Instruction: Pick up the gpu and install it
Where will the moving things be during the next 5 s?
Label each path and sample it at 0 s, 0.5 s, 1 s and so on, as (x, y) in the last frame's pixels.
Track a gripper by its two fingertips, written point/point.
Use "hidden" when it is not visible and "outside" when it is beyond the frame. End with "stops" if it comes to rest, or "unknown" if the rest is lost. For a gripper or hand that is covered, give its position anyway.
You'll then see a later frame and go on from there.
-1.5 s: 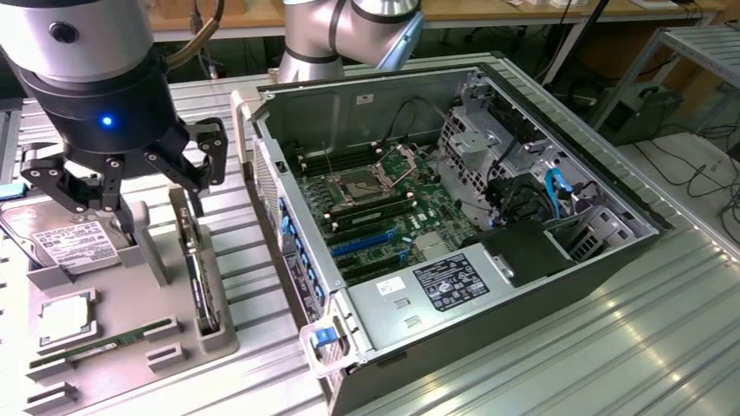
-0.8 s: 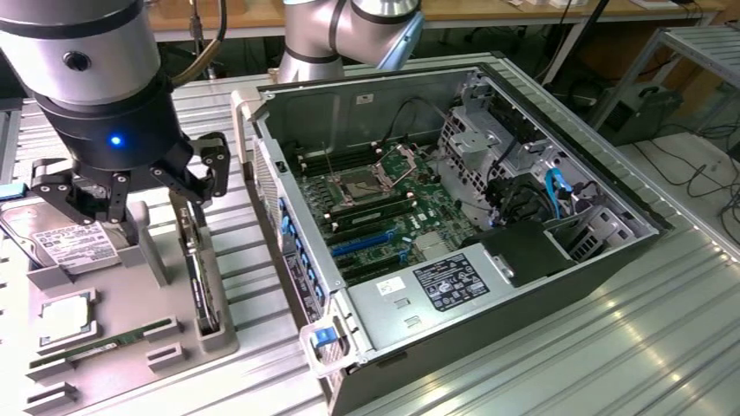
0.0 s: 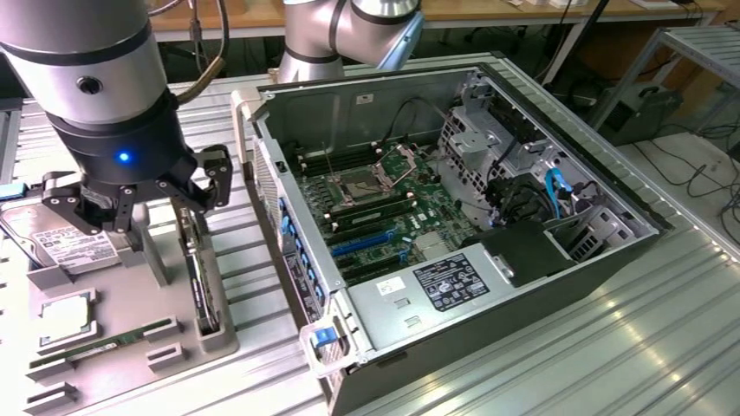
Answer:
gripper: (202, 231)/(144, 245) (204, 236)/(146, 250) (204, 239)/(148, 253) (205, 242)/(149, 256) (206, 245)/(151, 259) (207, 249)/(152, 263) (208, 251)/(153, 266) (209, 254)/(154, 268) (210, 259)/(156, 273) (211, 263)/(157, 277) (212, 268)/(158, 282)

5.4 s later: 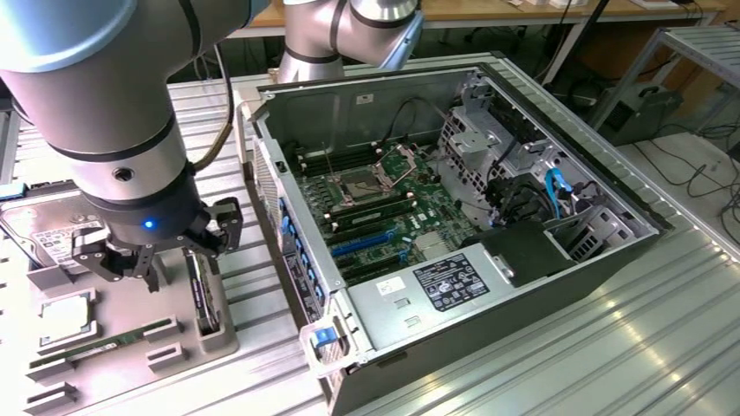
graphics card: (198, 277) (198, 277) (198, 277) (194, 272) (188, 262) (187, 259) (186, 255) (184, 252) (183, 249) (181, 245) (180, 242)
gripper: (213, 271)/(159, 286) (215, 274)/(163, 288) (212, 281)/(190, 287) (206, 274)/(190, 278) (200, 258)/(184, 263) (200, 256)/(182, 260) (198, 252)/(181, 256) (197, 249)/(180, 253) (196, 246)/(178, 250) (195, 242)/(177, 247) (194, 239)/(176, 243)

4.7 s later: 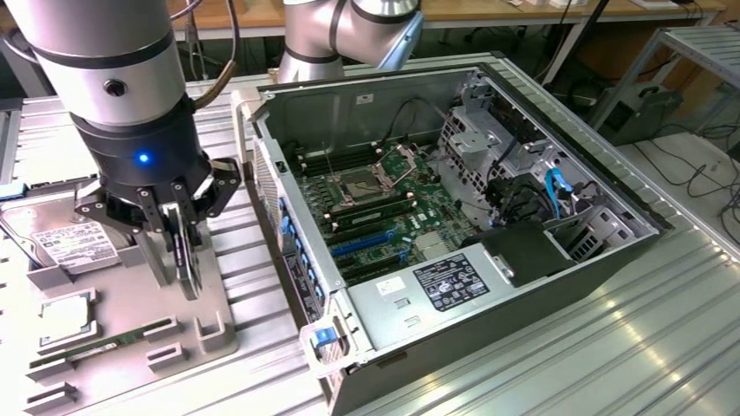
graphics card: (180, 244) (179, 240) (178, 236) (177, 233) (175, 229) (172, 222) (170, 214) (167, 208) (165, 202) (162, 194) (159, 184)
gripper: (195, 241)/(177, 245) (194, 238)/(175, 242) (192, 233)/(174, 238) (191, 229)/(172, 233) (189, 225)/(170, 229) (187, 219)/(168, 223) (185, 211)/(164, 215) (182, 204)/(162, 208) (180, 197)/(159, 202) (178, 190)/(156, 194) (175, 181)/(152, 185)

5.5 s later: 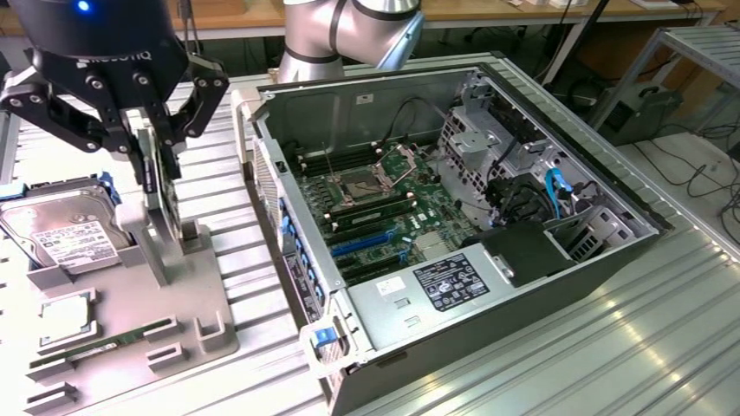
graphics card: (156, 176) (154, 169) (152, 164) (152, 162) (153, 161) (157, 160) (163, 159) (171, 157) (178, 156) (184, 155) (191, 154)
gripper: (172, 174)/(150, 178) (171, 167)/(147, 171) (168, 159)/(145, 163) (168, 159)/(144, 163) (169, 159)/(145, 163) (173, 158)/(149, 162) (179, 157)/(156, 161) (185, 156)/(162, 160) (192, 155)/(169, 159) (197, 154)/(175, 158) (203, 153)/(181, 157)

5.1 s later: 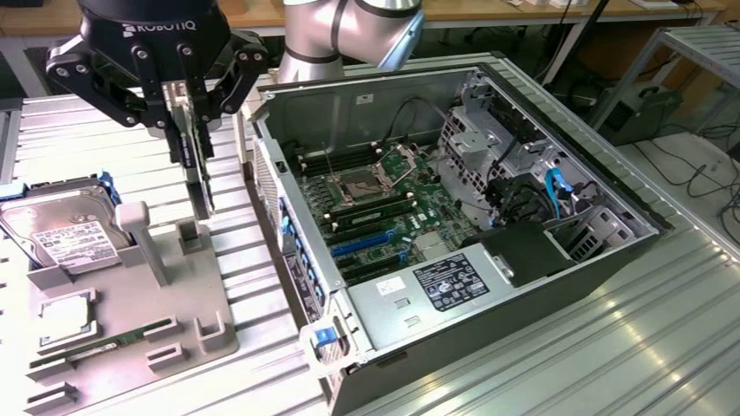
graphics card: (192, 154) (197, 153) (203, 153) (206, 152) (207, 151) (210, 151) (213, 151) (219, 149) (227, 148) (235, 147) (241, 146)
gripper: (204, 153)/(182, 156) (210, 152)/(188, 155) (214, 151)/(192, 155) (217, 151)/(195, 154) (218, 150)/(197, 154) (220, 150)/(199, 153) (223, 149)/(202, 153) (228, 149)/(207, 152) (236, 147)/(215, 151) (242, 146)/(221, 150) (248, 145)/(227, 149)

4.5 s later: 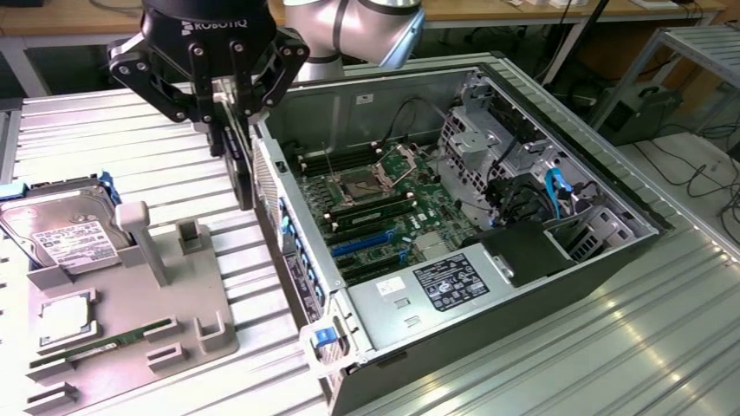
graphics card: (235, 147) (241, 146) (247, 145) (253, 145) (259, 144) (265, 143) (270, 142) (275, 141) (279, 140) (283, 140) (287, 139)
gripper: (242, 146)/(221, 150) (248, 145)/(227, 149) (253, 144)/(233, 148) (259, 143)/(239, 147) (265, 142)/(245, 146) (269, 142)/(250, 145) (273, 141)/(254, 145) (278, 140)/(259, 144) (282, 140)/(263, 143) (285, 139)/(266, 143) (289, 138)/(270, 142)

